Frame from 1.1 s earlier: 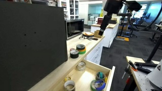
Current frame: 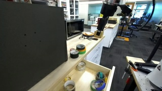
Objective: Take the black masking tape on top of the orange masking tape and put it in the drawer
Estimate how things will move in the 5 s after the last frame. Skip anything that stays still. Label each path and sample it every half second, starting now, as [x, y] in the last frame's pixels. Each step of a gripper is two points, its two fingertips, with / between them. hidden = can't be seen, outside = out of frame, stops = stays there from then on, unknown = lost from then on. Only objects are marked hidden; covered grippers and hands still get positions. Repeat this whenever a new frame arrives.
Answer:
gripper: [101, 30]/[97, 35] [93, 33]/[89, 38] [88, 36]/[84, 41] [87, 37]/[84, 41] [86, 38]/[83, 42] [85, 41]/[82, 45] [81, 43]/[79, 48] [80, 45]/[78, 50] [81, 47]/[79, 50] [79, 48]/[79, 49] [78, 45]/[78, 45]

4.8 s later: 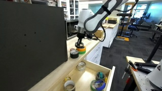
black masking tape roll: [79, 45] [80, 43] [82, 44] [86, 49] [89, 54] [90, 59] [91, 63] [90, 67] [89, 70] [89, 73] [89, 75]
gripper: [78, 47]/[78, 48] [78, 42]/[78, 43] [81, 45]/[80, 46] [84, 52]/[84, 53] [87, 58]/[87, 59] [90, 63]/[89, 64] [89, 67]/[89, 68] [88, 69]/[87, 70] [88, 73]/[87, 74] [89, 73]/[88, 75] [88, 67]/[85, 73]

